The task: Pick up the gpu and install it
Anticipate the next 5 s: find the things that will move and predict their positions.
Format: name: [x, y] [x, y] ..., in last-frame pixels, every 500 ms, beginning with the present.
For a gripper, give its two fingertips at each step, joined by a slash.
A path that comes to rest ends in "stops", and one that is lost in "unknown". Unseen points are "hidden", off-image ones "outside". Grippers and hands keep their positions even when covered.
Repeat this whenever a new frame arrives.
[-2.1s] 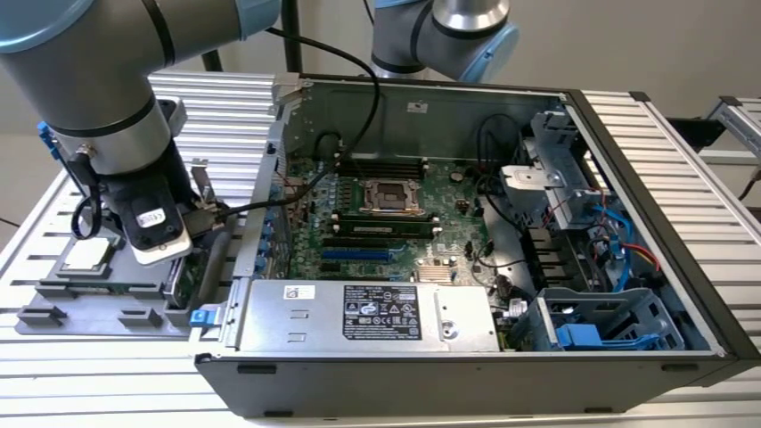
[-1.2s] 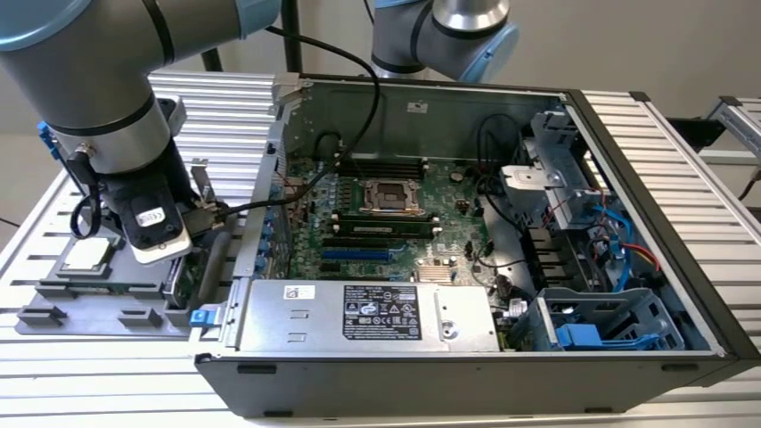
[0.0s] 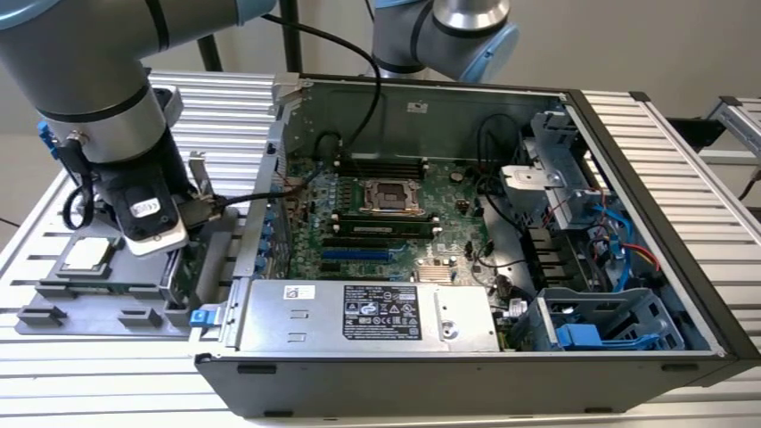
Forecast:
green graphics card: [190, 247] [189, 244] [188, 241] [186, 237] [184, 234] [183, 231] [182, 229] [180, 226] stops
gripper: [187, 254]/[187, 254] [186, 251]/[186, 251] [184, 248]/[184, 248] [183, 245]/[183, 245] [182, 242]/[182, 242] [180, 239]/[180, 239] [178, 235]/[178, 235] stops

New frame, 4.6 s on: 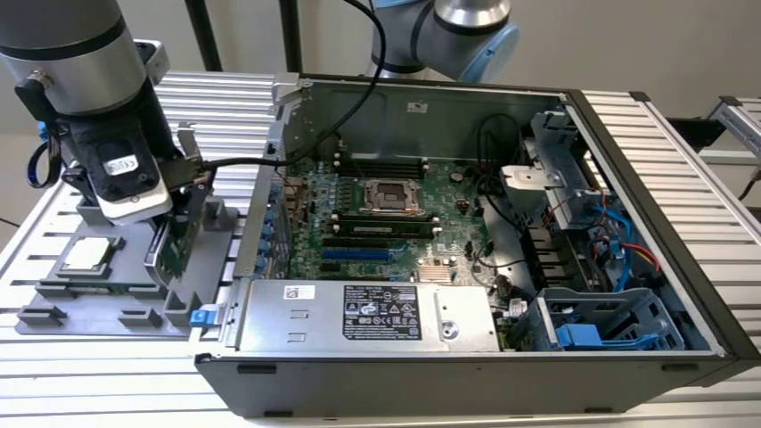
green graphics card: [178, 222] [178, 221] [177, 220] [176, 218] [175, 216] [174, 215] [173, 213] [171, 210] [170, 208] stops
gripper: [176, 231]/[176, 231] [176, 231]/[176, 231] [175, 229]/[175, 229] [174, 227]/[174, 227] [173, 225]/[173, 225] [172, 224]/[172, 224] [171, 222]/[171, 222] [170, 220]/[170, 220] [169, 218]/[169, 218] stops

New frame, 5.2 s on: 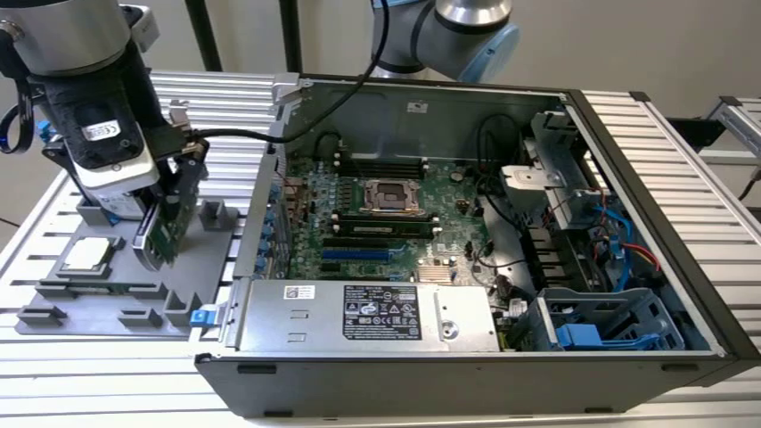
green graphics card: [168, 203] [166, 201] [165, 199] [164, 196] [162, 192] [160, 188] [158, 185] [157, 181] [155, 178] [153, 175] [152, 171]
gripper: [167, 214]/[167, 214] [166, 211]/[166, 211] [164, 208]/[164, 208] [163, 206]/[163, 206] [161, 202]/[161, 202] [159, 197]/[159, 197] [157, 194]/[157, 194] [155, 190]/[155, 190] [153, 187]/[153, 187] [152, 184]/[152, 184] [150, 180]/[150, 180]

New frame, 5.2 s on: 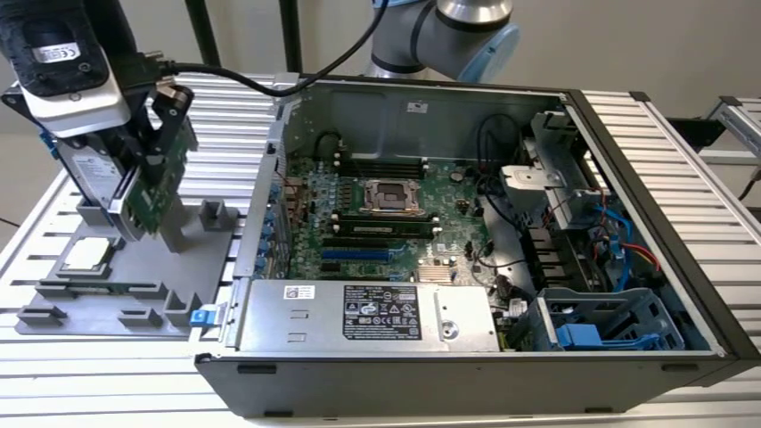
green graphics card: [151, 170] [150, 167] [148, 164] [146, 161] [145, 159] [145, 159] [145, 158] [143, 154] [141, 150] [139, 146] [137, 143]
gripper: [149, 179]/[149, 179] [147, 175]/[147, 175] [145, 171]/[145, 171] [144, 169]/[144, 169] [144, 168]/[144, 168] [144, 168]/[144, 168] [143, 167]/[143, 167] [141, 163]/[141, 163] [138, 158]/[138, 158] [135, 152]/[135, 152] [133, 149]/[133, 149]

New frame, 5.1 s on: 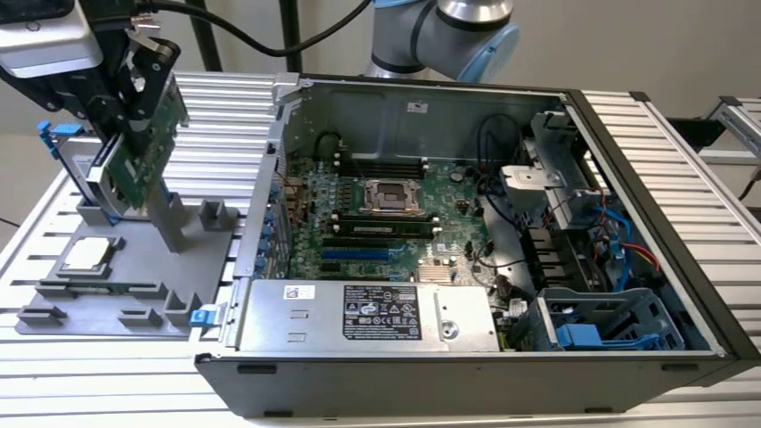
green graphics card: [137, 143] [137, 143] [139, 143] [142, 143] [145, 144] [149, 144] [153, 144] [158, 145] [161, 145] [165, 145] [169, 146]
gripper: [133, 149]/[133, 149] [133, 148]/[133, 148] [136, 148]/[136, 148] [140, 148]/[140, 148] [143, 148]/[143, 148] [146, 148]/[146, 148] [150, 149]/[150, 149] [155, 149]/[155, 149] [158, 149]/[158, 149] [163, 149]/[163, 149] [168, 149]/[168, 149]

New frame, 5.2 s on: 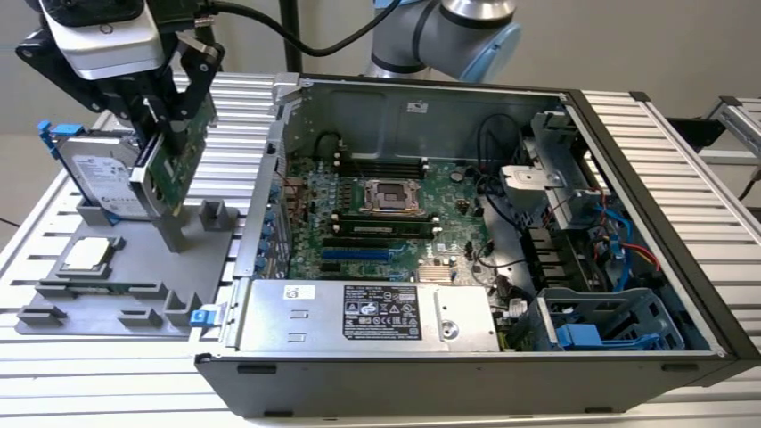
green graphics card: [171, 146] [176, 147] [181, 147] [185, 147] [190, 147] [196, 147] [201, 148] [206, 148] [211, 148] [216, 149] [219, 149]
gripper: [171, 149]/[171, 149] [176, 149]/[176, 149] [182, 149]/[182, 149] [187, 149]/[187, 149] [193, 149]/[193, 149] [198, 149]/[198, 149] [203, 150]/[203, 150] [208, 150]/[208, 150] [213, 150]/[213, 150] [218, 150]/[218, 150] [224, 150]/[224, 150]

